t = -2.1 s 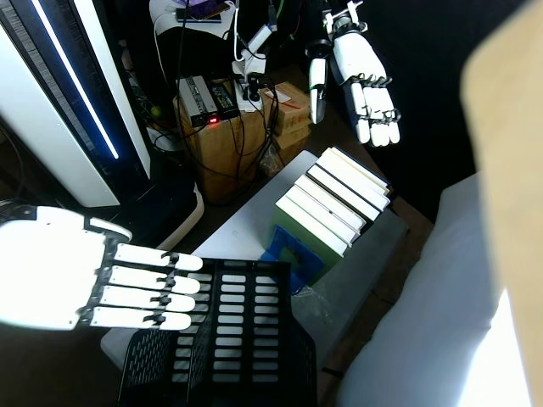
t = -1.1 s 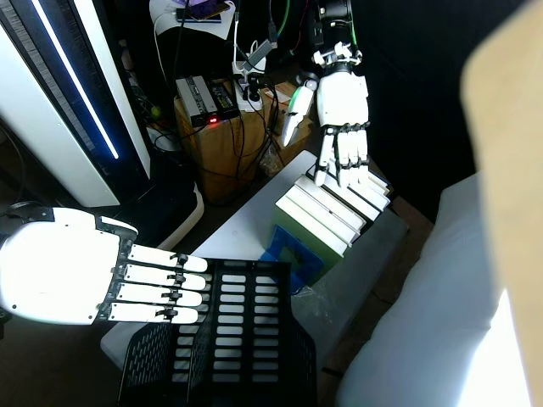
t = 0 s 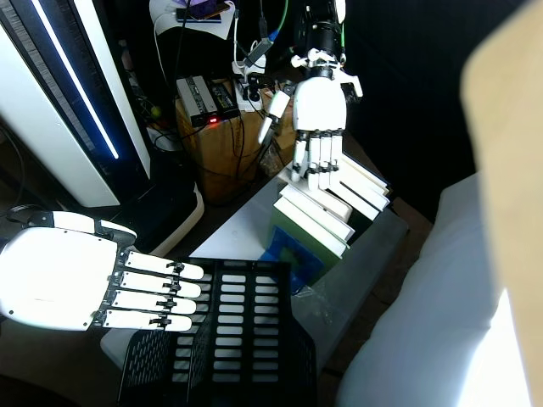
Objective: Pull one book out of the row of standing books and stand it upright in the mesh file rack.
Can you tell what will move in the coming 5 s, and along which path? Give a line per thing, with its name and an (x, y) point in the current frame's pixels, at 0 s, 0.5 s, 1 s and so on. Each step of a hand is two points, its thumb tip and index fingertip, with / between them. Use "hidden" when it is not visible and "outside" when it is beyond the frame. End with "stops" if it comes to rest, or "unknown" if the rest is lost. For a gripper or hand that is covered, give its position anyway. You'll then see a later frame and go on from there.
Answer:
beige hardcover book: (311, 207) (300, 202) (289, 197) (284, 194) (283, 191) stops
left robot hand: (134, 237)/(202, 273) (133, 240)/(201, 275) (131, 243)/(199, 278) (137, 241)/(203, 268) (148, 235)/(210, 250) (169, 221)/(223, 223) (225, 177)/(259, 169) (252, 155)/(278, 142) (260, 147)/(288, 133) (268, 139)/(298, 123) (273, 137)/(303, 120)
right robot hand: (260, 142)/(295, 180) (241, 126)/(274, 170) (222, 110)/(252, 159) (238, 102)/(271, 145) (276, 98)/(318, 129) (313, 94)/(363, 113) (340, 94)/(395, 102) (341, 94)/(394, 102) (342, 92)/(394, 99) (343, 89)/(394, 97) (343, 88)/(394, 95)

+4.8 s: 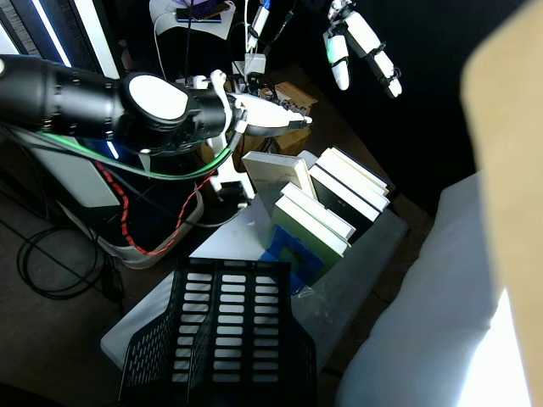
beige hardcover book: (283, 189) (283, 189) (283, 189) (283, 189) (283, 190) (283, 191) (282, 192) (280, 193) (283, 191) (287, 189) (294, 187)
left robot hand: (273, 134)/(304, 117) (271, 141)/(302, 124) (270, 148)/(300, 131) (268, 154)/(298, 137) (267, 161)/(299, 146) (266, 168)/(300, 155) (265, 171)/(294, 159) (263, 173)/(288, 162) (265, 171)/(290, 159) (268, 167)/(294, 154) (272, 164)/(301, 150)
right robot hand: (344, 88)/(394, 95) (343, 88)/(393, 94) (343, 87)/(393, 93) (343, 86)/(393, 92) (341, 86)/(393, 92) (339, 86)/(393, 92) (342, 84)/(394, 89) (346, 81)/(395, 86) stops

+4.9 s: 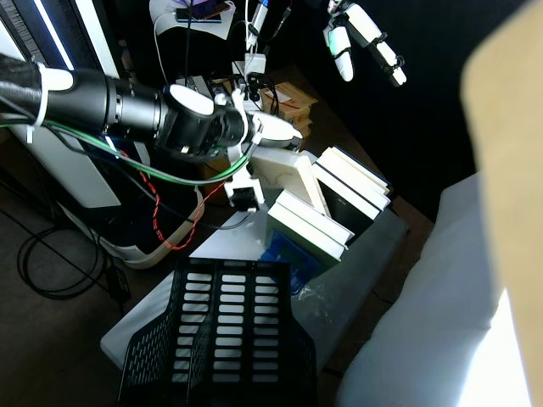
beige hardcover book: (290, 187) (308, 189) (327, 191) (346, 192) (371, 188) (387, 192) (378, 220) (339, 269) (317, 277) (285, 287) (280, 287)
left robot hand: (270, 165)/(297, 150) (282, 163)/(318, 149) (294, 162)/(338, 149) (308, 160)/(360, 146) (327, 157)/(387, 132) (337, 162)/(407, 135) (324, 180)/(399, 161) (284, 212)/(359, 204) (264, 223)/(336, 207) (242, 237)/(299, 226) (243, 246)/(294, 238)
right robot hand: (348, 80)/(398, 84) (348, 82)/(399, 86) (348, 83)/(400, 88) (349, 85)/(401, 90) (348, 86)/(401, 92) (347, 86)/(401, 93) (347, 87)/(401, 94) (346, 88)/(400, 94) (346, 89)/(400, 95) stops

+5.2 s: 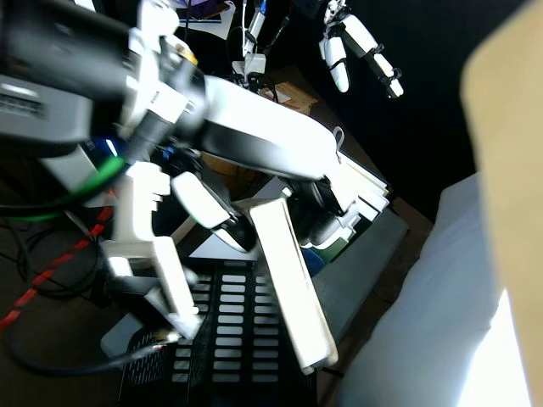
beige hardcover book: (287, 284) (283, 299) (277, 295) (276, 293) (261, 314) (263, 337) (254, 343) (252, 353) (262, 354) (271, 344) (277, 315)
left robot hand: (250, 247)/(304, 238) (252, 261)/(288, 251) (252, 263)/(280, 255) (253, 270)/(288, 256) (250, 284)/(291, 282) (250, 305)/(293, 312) (240, 321)/(287, 332) (240, 331)/(294, 344) (246, 333)/(296, 346) (255, 337)/(306, 351) (263, 335)/(323, 348)
right robot hand: (344, 91)/(395, 97) (341, 92)/(391, 99) (341, 92)/(391, 99) (341, 92)/(391, 100) (340, 94)/(390, 101) (340, 95)/(389, 103) (341, 95)/(389, 102) (339, 96)/(387, 104) stops

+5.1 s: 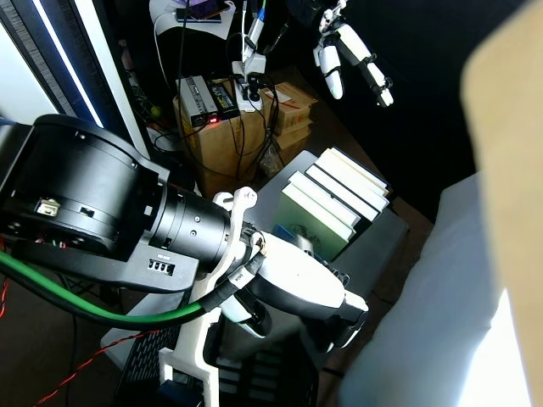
beige hardcover book: (278, 309) (278, 309) (278, 309) (278, 309) (278, 309) (278, 309) (278, 309) (276, 310) (266, 318) (267, 328) (267, 337)
left robot hand: (265, 334)/(327, 348) (255, 334)/(325, 332) (276, 305)/(338, 265) (311, 267)/(369, 252) (316, 270)/(361, 261) (305, 281)/(345, 279) (304, 286)/(343, 287) (294, 285)/(326, 284) (284, 287)/(315, 282) (285, 290)/(324, 293) (285, 282)/(336, 294)

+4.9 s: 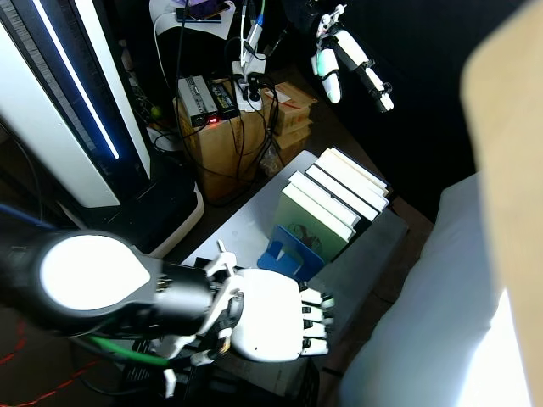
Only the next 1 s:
left robot hand: (287, 293)/(331, 301) (276, 242)/(356, 264) (225, 208)/(310, 227)
right robot hand: (335, 103)/(385, 110) (334, 98)/(388, 109) (334, 88)/(406, 103)

